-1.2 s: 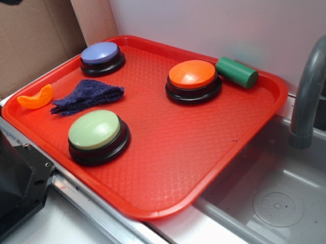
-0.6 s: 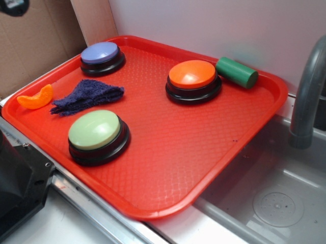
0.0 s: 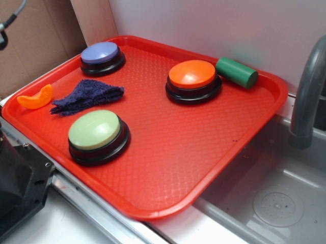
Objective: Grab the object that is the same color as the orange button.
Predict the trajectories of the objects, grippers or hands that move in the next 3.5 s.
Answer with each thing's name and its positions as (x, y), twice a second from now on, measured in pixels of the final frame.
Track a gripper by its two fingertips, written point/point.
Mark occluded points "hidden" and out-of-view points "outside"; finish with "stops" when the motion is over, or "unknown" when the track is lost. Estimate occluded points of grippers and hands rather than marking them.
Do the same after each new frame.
robot's right gripper: outside/(4, 50) (4, 67)/(19, 81) (5, 68)/(20, 81) (21, 85)/(34, 99) (34, 98)/(42, 109) (35, 101)/(41, 109) (34, 102)/(43, 115) (32, 103)/(38, 110)

